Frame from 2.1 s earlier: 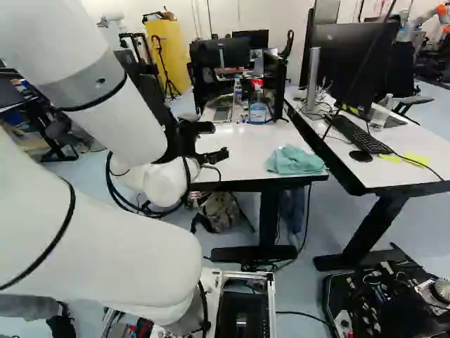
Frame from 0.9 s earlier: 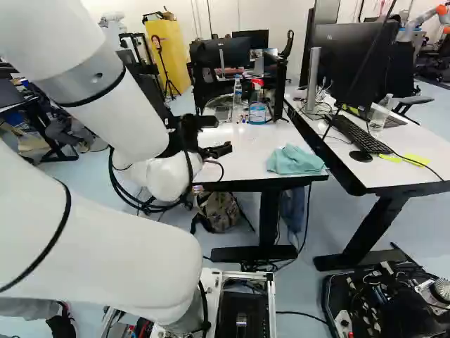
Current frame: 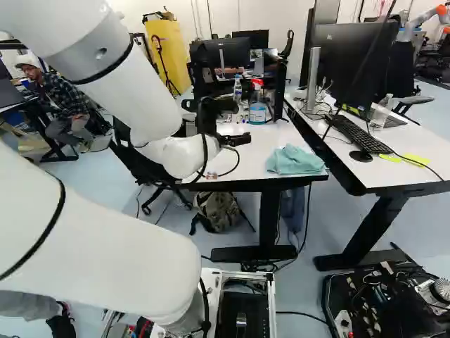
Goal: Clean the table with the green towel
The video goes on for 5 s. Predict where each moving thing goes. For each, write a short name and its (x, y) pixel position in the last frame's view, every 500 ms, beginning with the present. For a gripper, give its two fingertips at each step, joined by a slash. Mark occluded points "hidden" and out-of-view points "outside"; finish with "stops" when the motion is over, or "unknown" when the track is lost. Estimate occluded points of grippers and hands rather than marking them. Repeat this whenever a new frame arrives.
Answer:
robot's right gripper: (218, 138)/(249, 141) (229, 135)/(261, 139) (241, 134)/(273, 139) (252, 132)/(285, 138) (264, 130)/(298, 138) (277, 132)/(311, 141) (286, 135)/(320, 145) (286, 141)/(319, 151) (285, 144)/(317, 155) (284, 150)/(316, 161) (284, 154)/(315, 165)

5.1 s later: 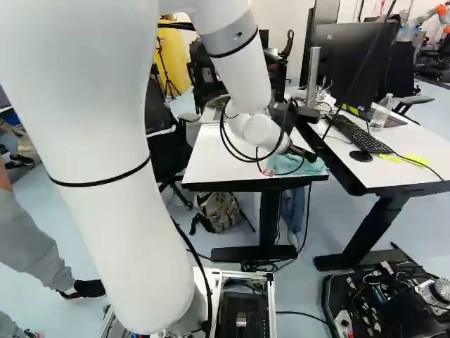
green towel: (295, 161) (296, 162) (294, 161) (291, 158) (287, 152) (282, 146) (274, 134) (268, 123) (261, 118) (256, 118) (253, 123)
robot's right gripper: (283, 154)/(314, 165) (282, 157)/(313, 168) (291, 160)/(305, 166) (296, 161)/(301, 163) (293, 152)/(298, 154) (282, 140)/(287, 142) (273, 128)/(278, 129) (266, 116)/(271, 117) (259, 112)/(263, 112) (253, 112)/(257, 112) (251, 118)/(255, 118)

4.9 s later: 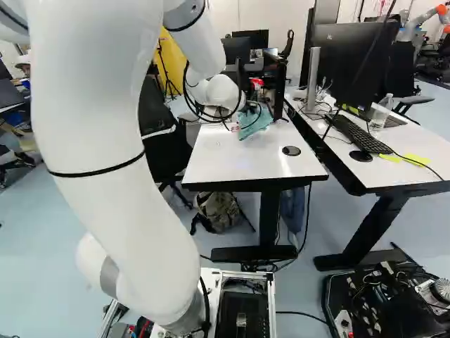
green towel: (254, 121) (252, 129) (250, 132) (250, 133) (250, 135) (249, 137) (249, 137) (248, 136) (250, 134) (254, 135) (252, 139)
robot's right gripper: (251, 117)/(256, 117) (250, 124)/(254, 124) (249, 128)/(253, 129) (249, 129)/(253, 130) (249, 134)/(253, 134) (248, 138)/(252, 138) (248, 139)/(252, 140) (246, 137)/(250, 137) (250, 134)/(254, 134) (257, 135)/(261, 136) (254, 140)/(258, 140)

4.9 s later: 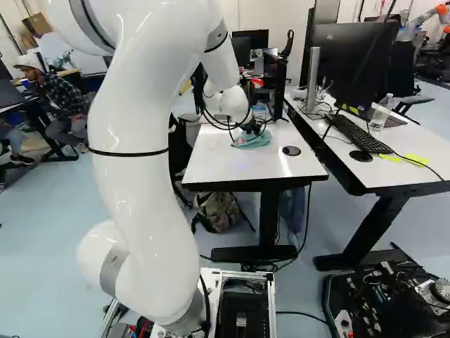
green towel: (253, 138) (247, 141) (243, 139) (245, 135) (251, 134) (254, 137) (252, 140) (250, 143) (244, 149) (240, 153) (241, 147)
robot's right gripper: (255, 139)/(259, 139) (247, 141)/(251, 141) (243, 138)/(247, 139) (245, 134)/(248, 135) (253, 135)/(257, 135) (258, 139)/(262, 139) (253, 141)/(257, 141) (251, 138)/(255, 139) (245, 144)/(249, 145) (239, 150)/(244, 151) (242, 137)/(246, 137)

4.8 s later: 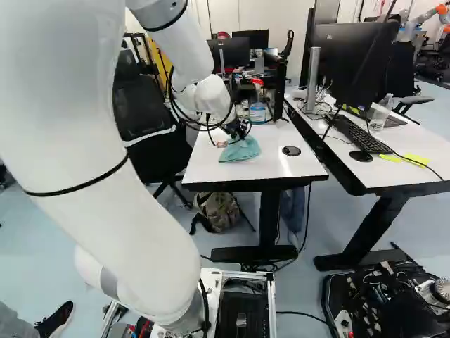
green towel: (240, 149) (242, 143) (244, 137) (246, 132) (246, 133) (246, 134) (246, 134) (245, 134) (248, 133) (253, 132) (254, 136)
robot's right gripper: (240, 144)/(245, 145) (242, 134)/(246, 134) (244, 131)/(248, 132) (246, 128)/(250, 129) (246, 132)/(250, 133) (246, 133)/(250, 134) (245, 137)/(249, 137) (245, 137)/(249, 137) (248, 134)/(252, 134) (257, 135)/(260, 135) (257, 139)/(261, 139)

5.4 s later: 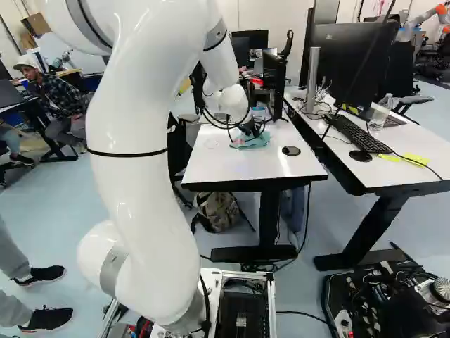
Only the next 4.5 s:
green towel: (252, 139) (244, 140) (236, 139) (236, 135) (241, 132) (244, 135) (247, 137) (245, 139) (244, 142) (240, 147)
robot's right gripper: (254, 142)/(258, 142) (244, 142)/(248, 143) (236, 141)/(240, 141) (236, 136)/(240, 137) (244, 134)/(247, 134) (252, 135)/(256, 135) (250, 139)/(254, 139) (248, 137)/(252, 138) (244, 138)/(249, 138) (239, 142)/(244, 142)

